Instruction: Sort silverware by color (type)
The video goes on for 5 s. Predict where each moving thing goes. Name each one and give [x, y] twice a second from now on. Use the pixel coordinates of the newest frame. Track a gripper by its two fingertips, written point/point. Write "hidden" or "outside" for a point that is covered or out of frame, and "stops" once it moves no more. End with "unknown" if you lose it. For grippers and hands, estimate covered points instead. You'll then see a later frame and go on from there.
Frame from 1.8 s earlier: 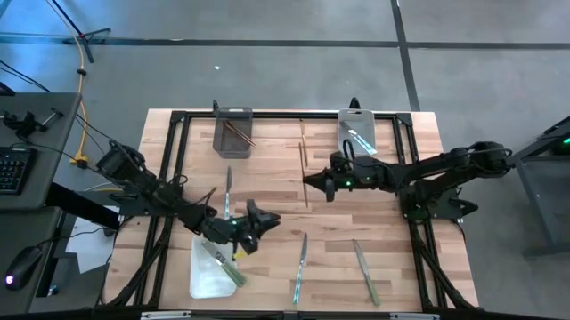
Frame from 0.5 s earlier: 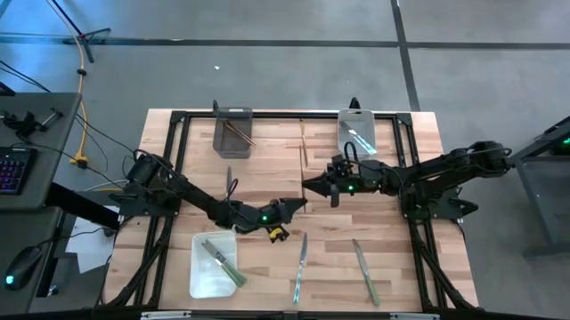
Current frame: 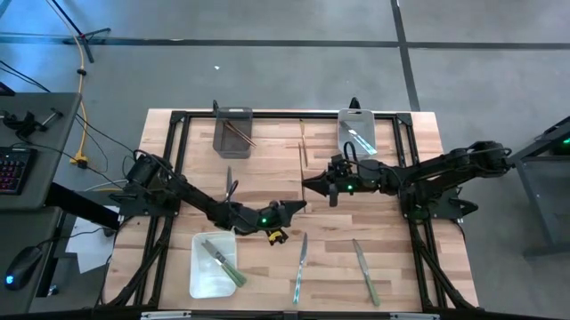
wooden chopstick: [302, 178] [296, 173] [259, 145] [238, 132] [238, 132] [241, 135] stops
robot's left gripper: [306, 201]/[306, 201] [301, 195]/[301, 195] [271, 165]/[271, 165] [252, 149]/[252, 149] [247, 143]/[247, 144] [245, 141]/[246, 144] [247, 144]/[248, 146] [251, 185]/[251, 185] [248, 210]/[248, 210] [233, 205]/[234, 208] [223, 198]/[227, 201]
robot's right gripper: [302, 184]/[302, 184] [306, 181]/[306, 177] [319, 174]/[320, 168] [320, 173]/[321, 168] [320, 174]/[321, 168] [320, 174]/[321, 168] [320, 175]/[322, 169] [322, 183]/[322, 183] [311, 220]/[310, 215] [306, 220]/[305, 212] [307, 213]/[305, 205]

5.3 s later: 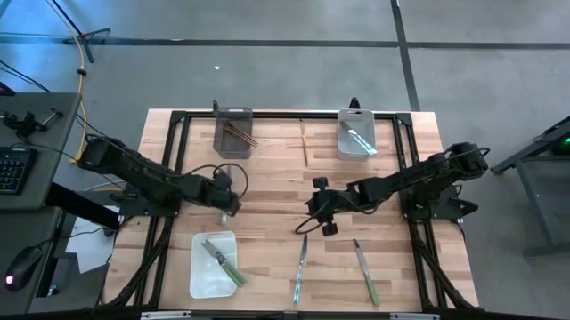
blue-handled knife: [227, 196] [226, 196] [243, 192] [257, 177] [262, 169] [266, 164] [267, 164] [275, 159] [301, 147] [337, 136] [364, 128]
robot's left gripper: [224, 194]/[228, 197] [226, 196]/[226, 197] [247, 201]/[247, 201] [259, 179]/[259, 179] [267, 167]/[267, 168] [268, 167]/[268, 167] [269, 167]/[268, 168] [270, 169]/[269, 169] [271, 171]/[271, 173] stops
robot's right gripper: [307, 213]/[306, 205] [308, 213]/[307, 205] [307, 211]/[306, 204] [295, 207]/[295, 200] [277, 196]/[274, 194] [266, 188]/[265, 192] [264, 181]/[263, 183] [266, 182]/[266, 182] [290, 161]/[290, 161] [351, 134]/[352, 134] [359, 119]/[359, 119]

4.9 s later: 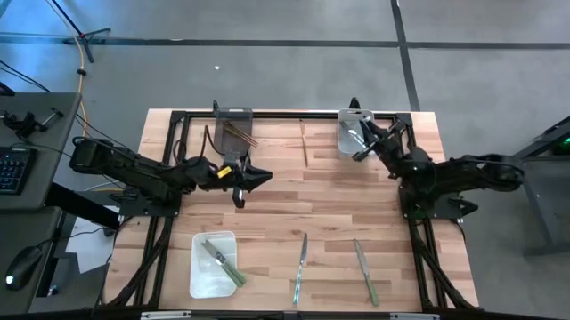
blue-handled knife: [365, 127] [357, 130] [355, 131] [354, 132] [354, 133] [354, 134] [357, 136] stops
robot's left gripper: [272, 174]/[272, 176] [273, 174]/[273, 176] [273, 175]/[273, 176] [273, 175]/[273, 176] [273, 178]/[273, 180] [273, 178]/[272, 180] [273, 178]/[272, 180] [273, 178]/[272, 180] [274, 182]/[274, 184] [274, 186]/[274, 187] [272, 200]/[272, 202]
robot's right gripper: [360, 120]/[360, 120] [349, 115]/[350, 114] [342, 115]/[342, 114] [342, 116]/[346, 114] [341, 119]/[342, 119] [340, 122]/[344, 119] [347, 124]/[351, 122] [356, 127]/[358, 126] [355, 130]/[361, 127] [355, 134]/[360, 130] [356, 171]/[357, 170]

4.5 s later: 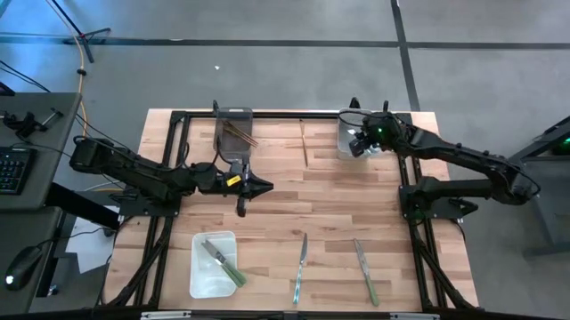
green-handled knife: [366, 272] [366, 272] [366, 272] [366, 272] [366, 272] [368, 271] [349, 264] [322, 251] [318, 248] stops
robot's left gripper: [274, 186]/[274, 187] [272, 200]/[272, 202] [273, 204]/[273, 206] [273, 205]/[273, 207] [273, 205]/[273, 207] [273, 204]/[273, 206] [273, 205]/[273, 207] [270, 213]/[270, 215] [284, 226]/[284, 228] [308, 245]/[308, 245] [320, 243]/[318, 249]
robot's right gripper: [355, 134]/[360, 130] [356, 171]/[357, 170] [369, 222]/[370, 221] [373, 274]/[380, 267] [367, 279]/[374, 273] [367, 274]/[371, 270] [353, 268]/[353, 267] [320, 237]/[320, 237] [329, 225]/[329, 225] [334, 210]/[334, 210] [331, 178]/[331, 178]

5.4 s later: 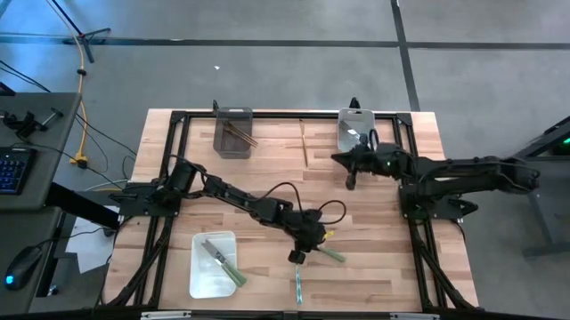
green-handled knife: [317, 247] [318, 247] [318, 246] [317, 245] [315, 243] [313, 241] [313, 241] [313, 241] [311, 240] [296, 251] [253, 273]
robot's left gripper: [322, 242]/[319, 249] [325, 245]/[323, 252] [323, 243]/[321, 248] [319, 243]/[318, 244] [317, 241]/[317, 241] [328, 247]/[323, 254] [330, 249]/[326, 257] [328, 246]/[325, 250] [320, 244]/[318, 247] [309, 255]/[307, 258] [284, 276]/[282, 279]

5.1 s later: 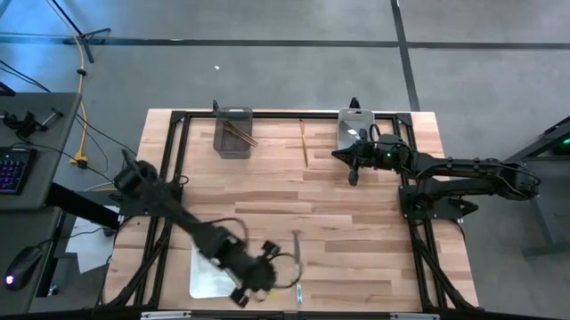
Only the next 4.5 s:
green-handled knife: [243, 277] [229, 277] [223, 274] [225, 271] [226, 268] [225, 264] stops
robot's left gripper: [276, 281]/[273, 285] [242, 301]/[240, 305] [241, 297]/[238, 300] [239, 293]/[235, 296] [245, 287]/[241, 291] [239, 282]/[235, 288] [239, 279]/[234, 286] [251, 268]/[248, 273] [275, 217]/[275, 218] [278, 199]/[278, 199]
robot's right gripper: [332, 154]/[332, 154] [331, 153]/[331, 153] [331, 154]/[331, 154] [330, 158]/[330, 158] [330, 157]/[330, 157] [330, 157]/[330, 157] [330, 158]/[330, 158] [330, 158]/[330, 158] [331, 163]/[331, 162] [312, 159]/[317, 154]

